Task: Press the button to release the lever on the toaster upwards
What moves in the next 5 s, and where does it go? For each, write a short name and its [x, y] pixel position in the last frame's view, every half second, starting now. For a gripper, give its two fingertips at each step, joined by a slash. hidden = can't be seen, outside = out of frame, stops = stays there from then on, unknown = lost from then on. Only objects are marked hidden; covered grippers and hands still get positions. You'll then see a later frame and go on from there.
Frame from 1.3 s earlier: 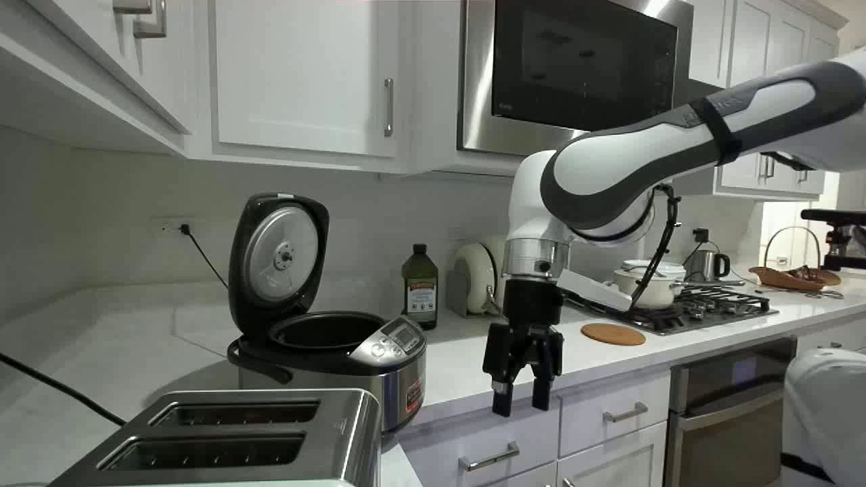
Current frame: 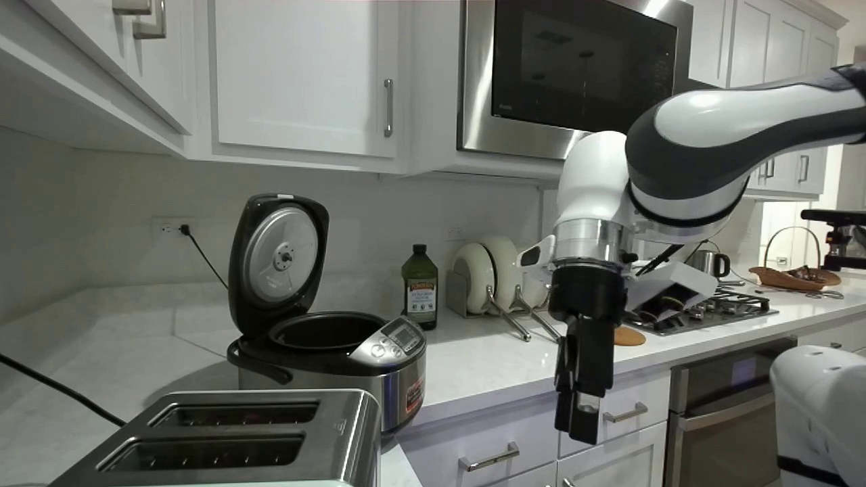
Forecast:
gripper: [561, 430]/[579, 439] [500, 408]/[516, 424] [474, 414]/[483, 443] [482, 417]/[484, 428] [536, 466]/[536, 466] outside outside outside outside outside outside

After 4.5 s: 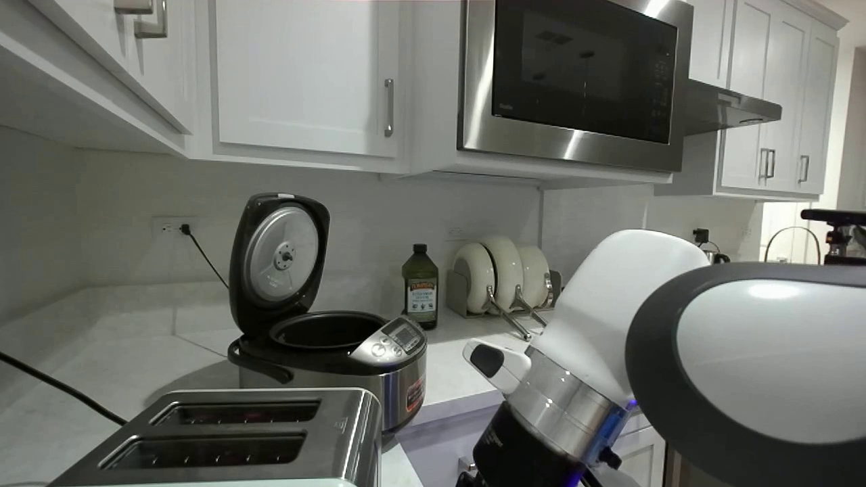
gripper: outside outside outside outside outside outside outside outside outside [467, 443]/[467, 444] [510, 420]/[498, 433]

